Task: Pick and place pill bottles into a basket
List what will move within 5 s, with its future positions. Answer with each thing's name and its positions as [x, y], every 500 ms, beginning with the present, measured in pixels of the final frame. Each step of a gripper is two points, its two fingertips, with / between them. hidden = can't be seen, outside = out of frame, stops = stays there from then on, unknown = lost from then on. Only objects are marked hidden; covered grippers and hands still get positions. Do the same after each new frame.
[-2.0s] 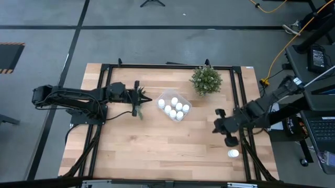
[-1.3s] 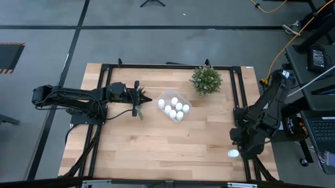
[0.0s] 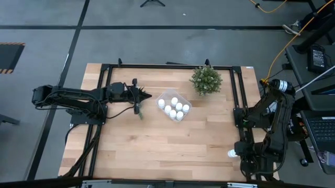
white pill bottle: [233, 154] [233, 154] [233, 154] [233, 154] [233, 154] [232, 154] [225, 146] [216, 136] [197, 130] [179, 115] [169, 104]
robot's right gripper: [236, 154]/[236, 149] [237, 157]/[236, 147] [234, 157]/[235, 146] [234, 157]/[236, 147] [234, 157]/[236, 148] [233, 156]/[234, 151] [231, 153]/[233, 147] [219, 139]/[220, 134] [201, 133]/[200, 127] [181, 118]/[181, 113] [171, 105]/[170, 100]

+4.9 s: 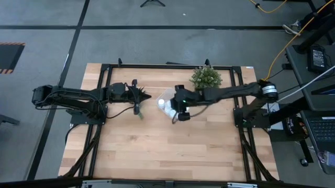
white pill bottle: [170, 104] [169, 101] [168, 97] stops
robot's right gripper: [172, 107]/[171, 102] [170, 97]/[169, 92] [170, 96]/[170, 91] [171, 96]/[170, 91] [169, 97]/[169, 92] [170, 97]/[170, 92] [170, 99]/[170, 93] [171, 99]/[170, 94] [171, 100]/[170, 93] [173, 96]/[172, 90] [184, 90]/[184, 89]

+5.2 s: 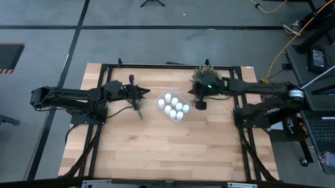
robot's left gripper: [151, 91]/[151, 91] [138, 88]/[138, 88] [128, 88]/[128, 88] stops
robot's right gripper: [188, 92]/[188, 92] [194, 100]/[194, 100] [199, 100]/[199, 100] [210, 100]/[210, 100] [212, 103]/[212, 103] [209, 107]/[209, 107] [209, 110]/[209, 110] [209, 111]/[209, 110] [209, 111]/[209, 110] [212, 116]/[211, 116] [215, 122]/[214, 121]

